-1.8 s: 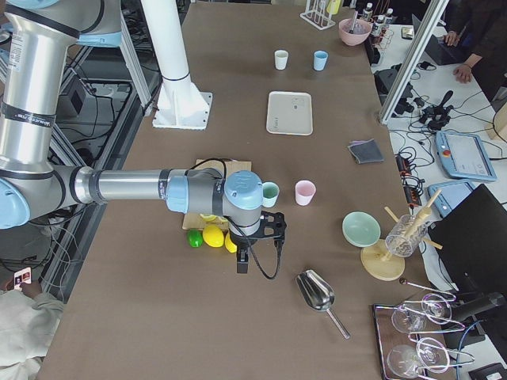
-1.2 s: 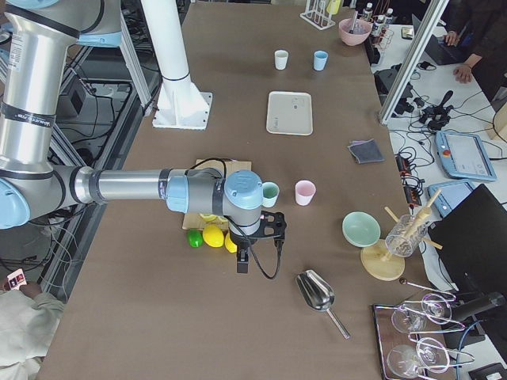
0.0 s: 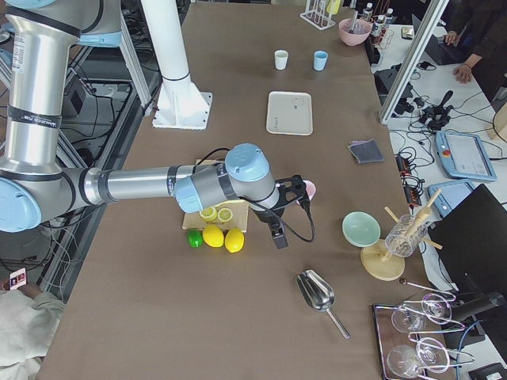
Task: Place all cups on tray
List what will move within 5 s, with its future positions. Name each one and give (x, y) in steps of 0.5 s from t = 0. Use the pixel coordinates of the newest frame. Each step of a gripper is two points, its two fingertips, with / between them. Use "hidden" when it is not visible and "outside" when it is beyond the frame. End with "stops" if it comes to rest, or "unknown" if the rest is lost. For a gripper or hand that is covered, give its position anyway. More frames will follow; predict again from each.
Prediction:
blue cup: (320, 61) (320, 61) (320, 61) (320, 61) (320, 61) (321, 61) (322, 61) (313, 76) (307, 86) (305, 90) (302, 94)
robot's left gripper: outside outside (318, 20)/(313, 26) (324, 35)/(321, 42) (324, 45)/(321, 53) (322, 53)/(319, 58) (323, 56)/(323, 56) (312, 71)/(312, 71) (303, 88)/(303, 88) (301, 90)/(301, 91) (305, 77)/(303, 82)
robot's right gripper: (277, 217)/(284, 243) (299, 189)/(304, 215) (304, 178)/(308, 201) (305, 179)/(309, 202) (305, 180)/(309, 203) (305, 181)/(309, 204) (305, 181)/(309, 204) (304, 182)/(308, 205) (303, 183)/(307, 206) (303, 183)/(306, 207) (303, 177)/(304, 201)

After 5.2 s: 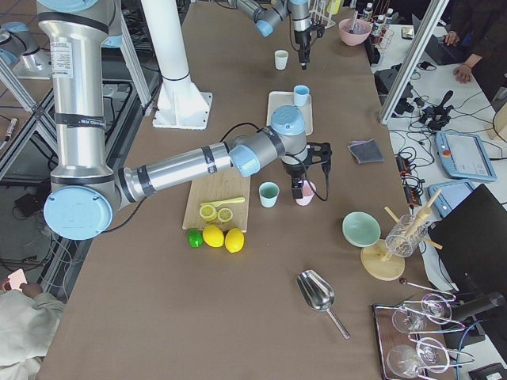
green cup: (269, 194) (269, 194) (269, 194) (269, 192) (270, 191) (272, 179) (277, 150) (281, 122) (282, 114) (281, 117) (280, 119)
robot's left gripper: (306, 64)/(303, 70) (309, 29)/(304, 35) (309, 25)/(304, 31) (309, 25)/(304, 31) (309, 25)/(303, 32) (309, 26)/(303, 33) (309, 27)/(303, 33) (309, 27)/(303, 34) (308, 29)/(302, 36) (306, 31)/(301, 37) (297, 38)/(292, 45)
robot's right gripper: (300, 174)/(300, 197) (277, 178)/(276, 199) (272, 189)/(271, 208) (270, 192)/(270, 207) (268, 199)/(268, 203) (277, 182)/(277, 183) (286, 147)/(285, 148) (283, 127)/(283, 128) (280, 118)/(280, 119) (287, 109)/(282, 121) (297, 107)/(294, 122)

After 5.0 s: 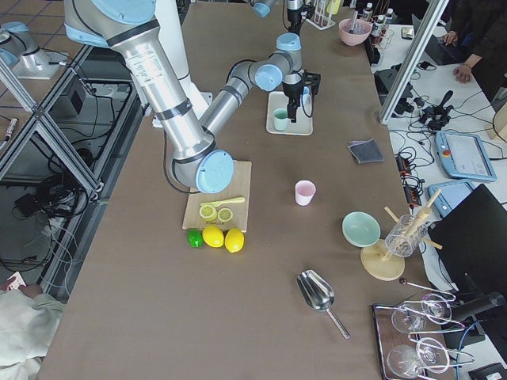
white cup: hidden (281, 59) (284, 61) (286, 63) (289, 66) (286, 74) (282, 84) (279, 93) stops
robot's left gripper: (296, 38)/(292, 45) (288, 42)/(282, 49) (284, 49)/(280, 55) (283, 56)/(283, 56) (289, 60)/(289, 60) (282, 79)/(282, 79) (280, 87)/(280, 87) (289, 73)/(286, 79) (302, 40)/(296, 49) (307, 30)/(300, 38) (307, 28)/(300, 37)
robot's right gripper: (298, 108)/(294, 122) (306, 122)/(306, 139) (307, 136)/(310, 154) (307, 143)/(311, 162) (307, 154)/(311, 173) (307, 158)/(311, 178) (307, 158)/(311, 177) (307, 156)/(312, 175) (309, 152)/(314, 171) (311, 153)/(316, 172) (310, 156)/(315, 175)

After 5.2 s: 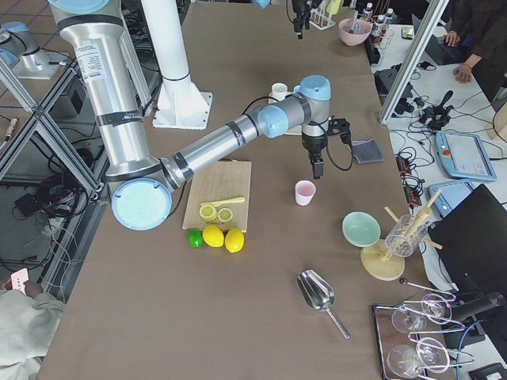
pink cup: (305, 192) (305, 192) (305, 192) (305, 192) (305, 187) (302, 158) (300, 130) (300, 116) (302, 116) stops
robot's left gripper: (306, 29)/(300, 38) (304, 34)/(298, 42) (302, 33)/(297, 41) (302, 32)/(297, 40) (302, 32)/(297, 40) (302, 32)/(297, 40) (301, 33)/(297, 41) (300, 34)/(296, 43) (299, 36)/(295, 44) (298, 35)/(293, 44) (295, 20)/(290, 28)
robot's right gripper: (312, 158)/(316, 177) (312, 163)/(318, 182) (310, 184)/(315, 203) (304, 193)/(308, 209) (304, 198)/(305, 201) (311, 169)/(311, 170) (302, 131)/(302, 131) (297, 115)/(296, 116) (303, 115)/(302, 116) (310, 107)/(305, 118) (318, 124)/(317, 139)

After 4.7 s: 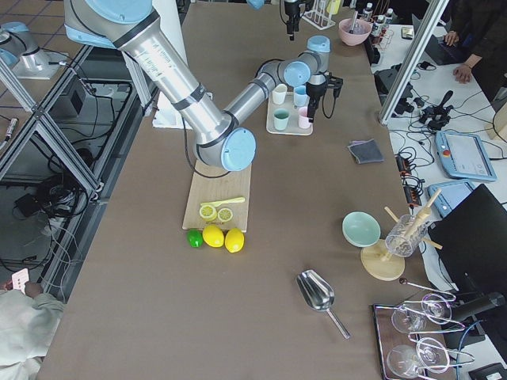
robot's left gripper: (296, 31)/(291, 39) (293, 5)/(288, 13) outside outside outside stops
robot's right gripper: (315, 109)/(311, 123) (317, 146)/(320, 164) (292, 204)/(297, 227) (268, 233)/(272, 260) (267, 232)/(271, 259) (265, 235)/(268, 261) (262, 236)/(264, 263) stops

